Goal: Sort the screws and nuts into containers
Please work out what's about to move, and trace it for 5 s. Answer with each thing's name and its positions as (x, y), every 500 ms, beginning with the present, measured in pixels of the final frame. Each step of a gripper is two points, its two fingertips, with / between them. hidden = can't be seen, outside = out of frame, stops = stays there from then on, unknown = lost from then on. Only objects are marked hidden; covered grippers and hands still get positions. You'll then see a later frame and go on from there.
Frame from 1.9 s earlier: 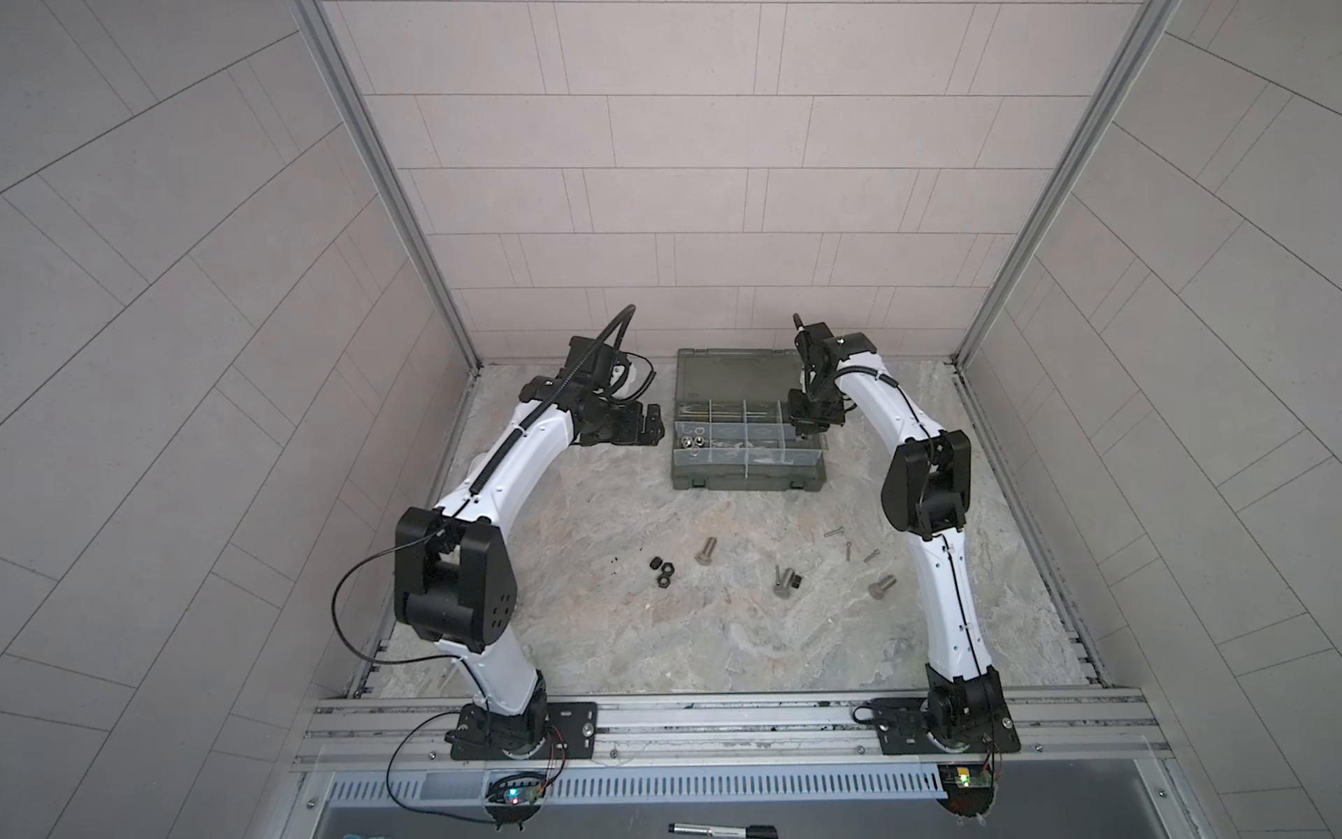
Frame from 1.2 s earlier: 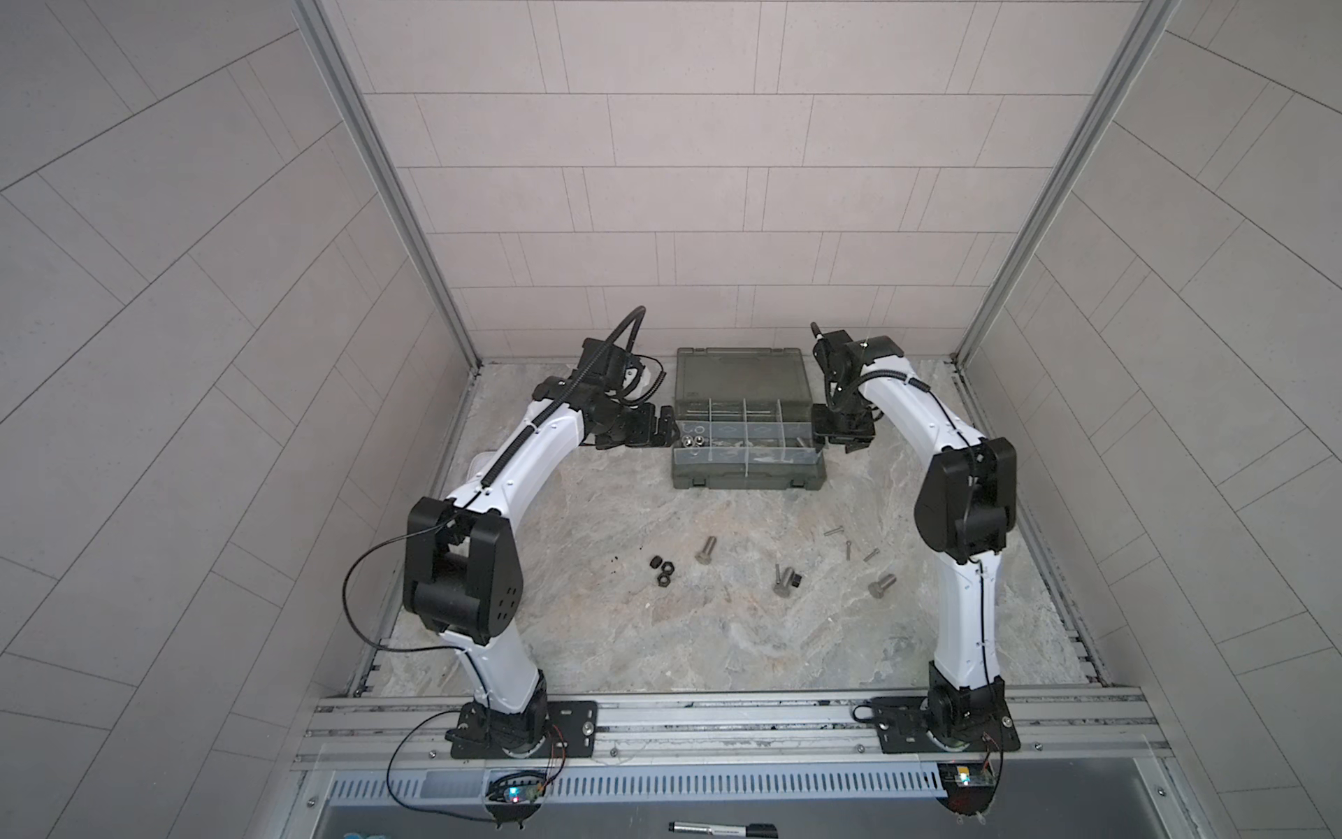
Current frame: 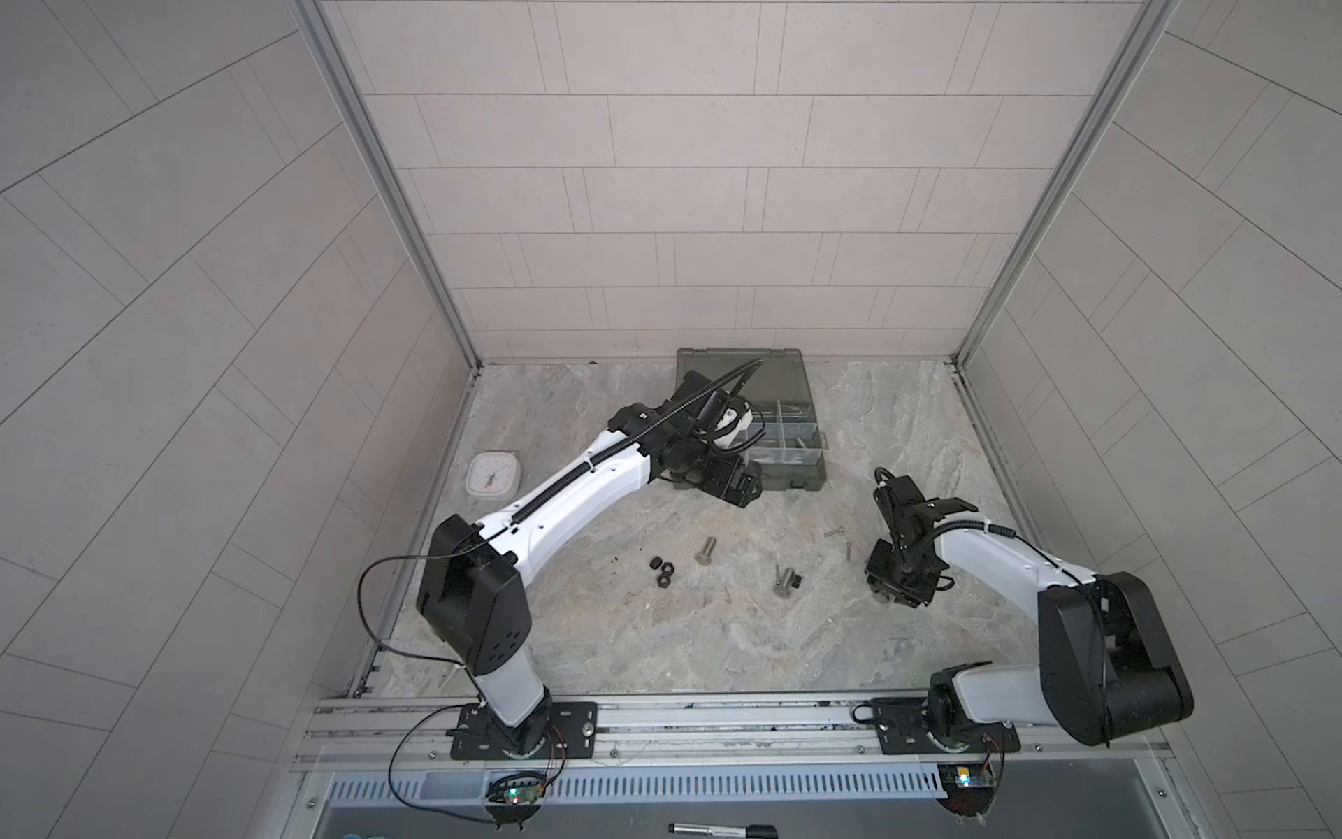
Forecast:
large silver bolt: (883, 585) (883, 585) (875, 534) (851, 471) (816, 438) (803, 436) hidden (805, 440) stops
left gripper: (759, 493)/(744, 505) (759, 493)/(744, 505) (749, 481)/(735, 494) (734, 455)/(722, 468) (718, 423)/(707, 437) (704, 420)/(696, 435) (706, 461)/(696, 475) (714, 526)/(701, 536) (714, 554)/(699, 561) stops
right gripper: (872, 583)/(889, 596) (874, 581)/(886, 591) (868, 530)/(878, 539) (844, 467)/(855, 475) (810, 433)/(821, 441) (796, 435)/(809, 443) (799, 471)/(813, 477) (811, 532)/(825, 540) (818, 565)/(836, 579) (830, 576)/(852, 595) (840, 580)/(862, 601)

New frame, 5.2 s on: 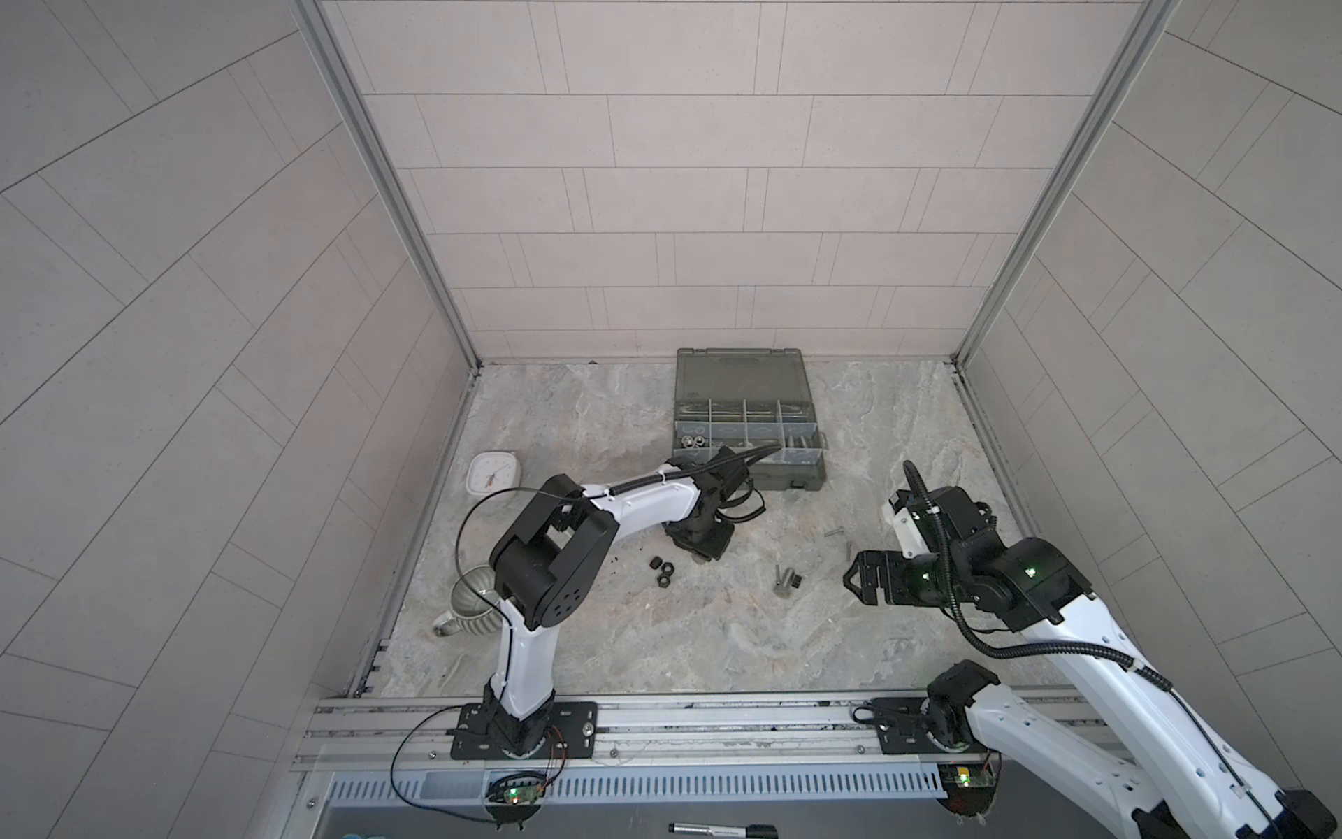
large silver bolt: (707, 552) (716, 524) (759, 457) (785, 430) (792, 435) stops
left gripper: (713, 556)/(702, 552) (723, 528)/(712, 524) (767, 461)/(756, 457) (792, 429)/(783, 430) (796, 433)/(788, 435) (797, 434)/(788, 436) (802, 431)/(787, 436) (790, 485)/(772, 485) (773, 553)/(754, 546) (785, 580)/(766, 571) (793, 581)/(774, 575)
right gripper: (843, 581)/(864, 602) (847, 565)/(868, 586) (859, 526)/(877, 544) (873, 506)/(886, 519) (881, 503)/(894, 516) (886, 503)/(899, 516) (884, 503)/(898, 516) (875, 521)/(892, 534) (866, 543)/(886, 558) (864, 554)/(885, 571) (864, 556)/(885, 573)

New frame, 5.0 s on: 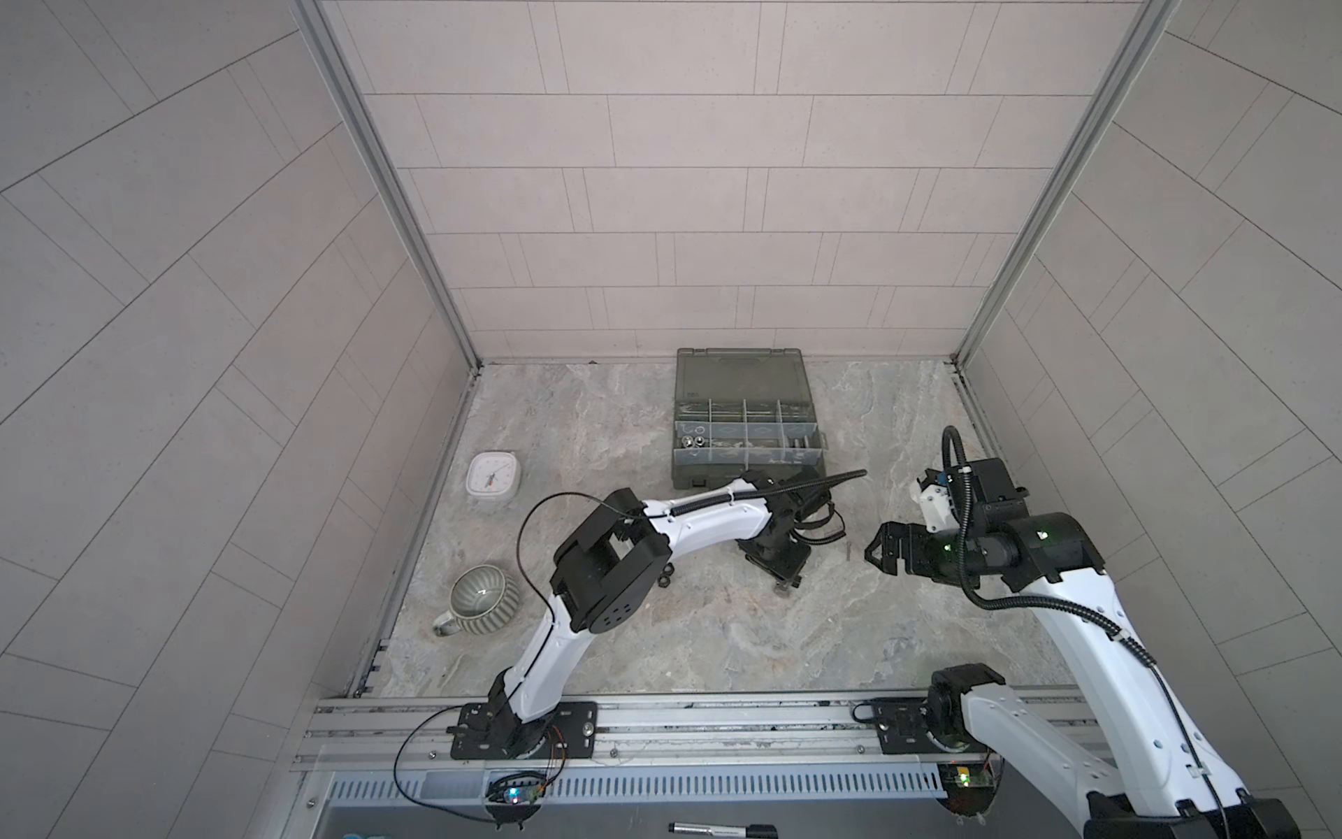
large silver bolt: (784, 583) (784, 583) (784, 583) (781, 574) (778, 565) (777, 529) (783, 466) stops
left gripper: (793, 581)/(774, 575) (797, 585)/(776, 577) (793, 585)/(780, 579) (789, 576)/(777, 570) (785, 567)/(774, 561) (784, 531)/(774, 524) (787, 457)/(777, 454) (775, 413)/(765, 424) (732, 402)/(724, 415) (681, 403)/(675, 415) (658, 418)/(651, 431)
right gripper: (864, 556)/(885, 573) (864, 556)/(885, 573) (866, 556)/(887, 573) (868, 556)/(889, 573) (871, 556)/(892, 573) (870, 547)/(890, 564) (861, 521)/(879, 536) (845, 481)/(861, 492) (824, 461)/(839, 467) (788, 452)/(805, 458) (782, 461)/(801, 467)

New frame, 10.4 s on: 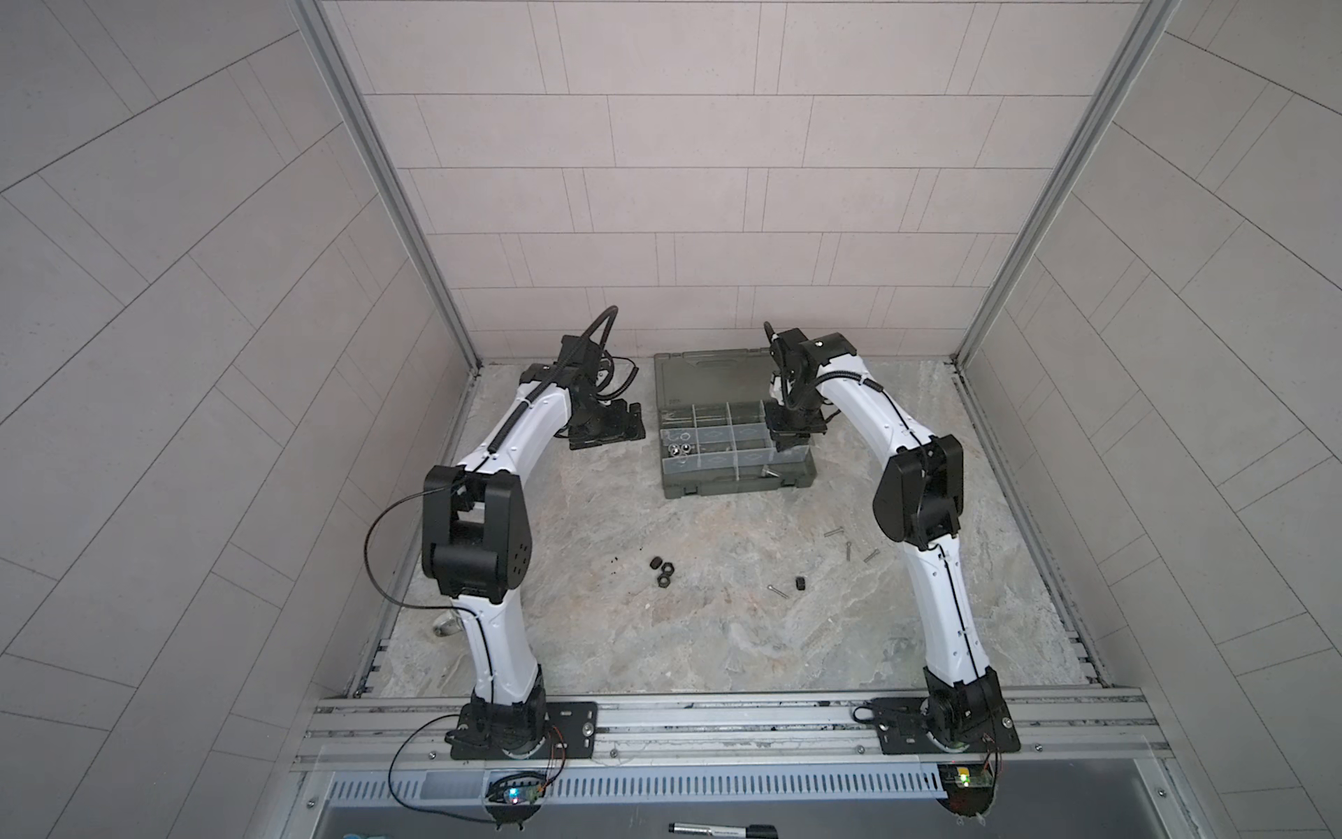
large silver bolt: (774, 474) (774, 474) (774, 474) (774, 474) (774, 474) (770, 470) (768, 468) (770, 466) (774, 459) (785, 441) (794, 432)
right gripper: (776, 445)/(791, 449) (768, 460)/(787, 465) (765, 467)/(784, 473) (765, 468)/(782, 474) (765, 467)/(780, 474) (757, 464)/(772, 470) (757, 462)/(770, 468) (760, 460)/(772, 466) (764, 453)/(777, 459) (777, 435)/(789, 441) (788, 426)/(799, 432)

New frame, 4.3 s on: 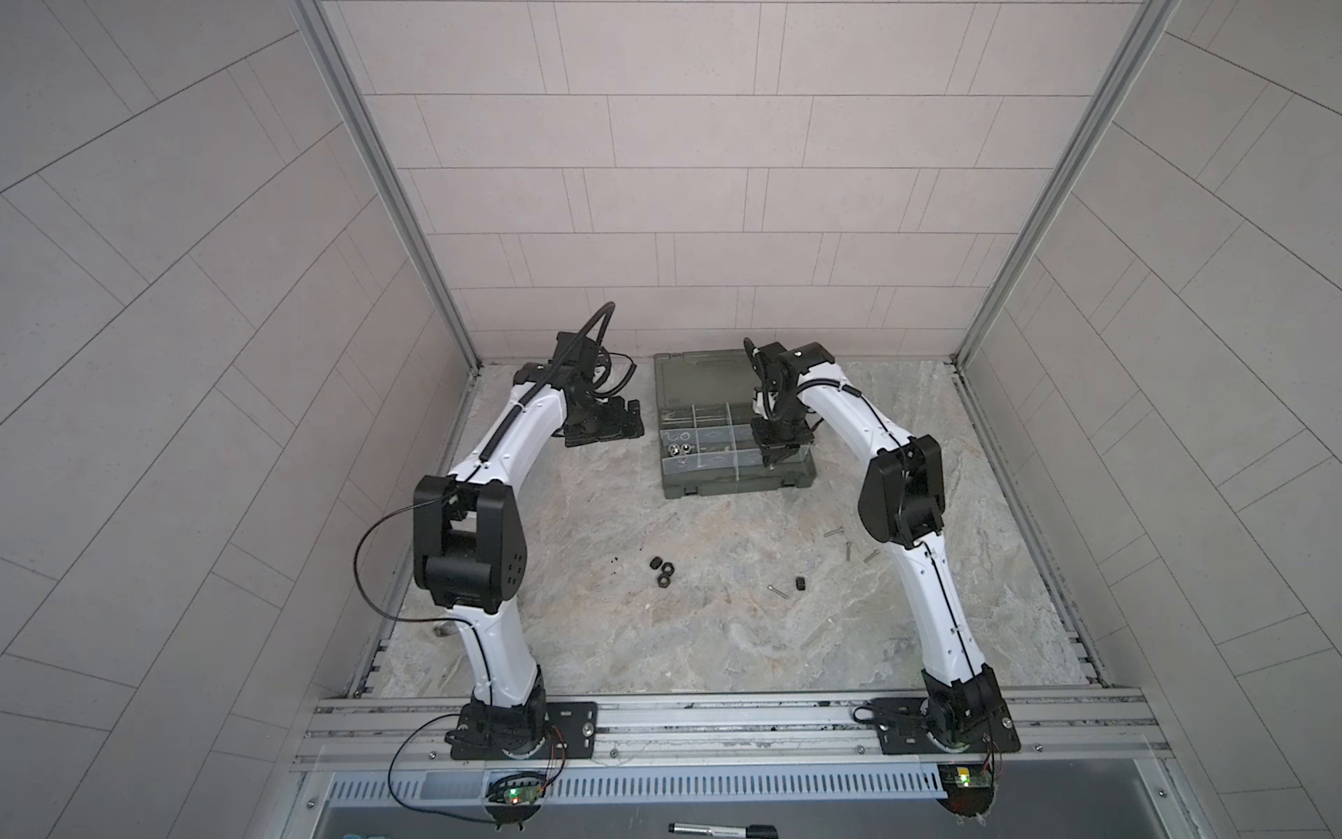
large silver bolt: (774, 453) (797, 428) (791, 436) (785, 438) (784, 438) (784, 438) (784, 438) (784, 438) (784, 438) hidden hidden
black hex nut: (801, 583) (801, 583) (801, 583) (801, 583) (801, 583) (801, 583) (801, 583) (801, 583) (801, 583) (788, 530) (772, 478)
left gripper: (642, 422)/(637, 436) (654, 424)/(650, 438) (652, 424)/(648, 438) (672, 431)/(666, 445) (704, 466)/(696, 479) (700, 504)/(692, 517) (683, 517)/(676, 531) (669, 529)/(663, 543) (671, 529)/(663, 543) (684, 507)/(676, 520) (698, 482)/(688, 494)
right gripper: (765, 447)/(778, 453) (791, 422)/(801, 428) (784, 430)/(797, 436) (793, 453)/(812, 458) (816, 515)/(832, 517) (815, 558)/(830, 560) (803, 569)/(819, 570) (793, 579)/(809, 579) (795, 583)/(807, 581) (781, 530)/(794, 528) (766, 478)/(779, 475)

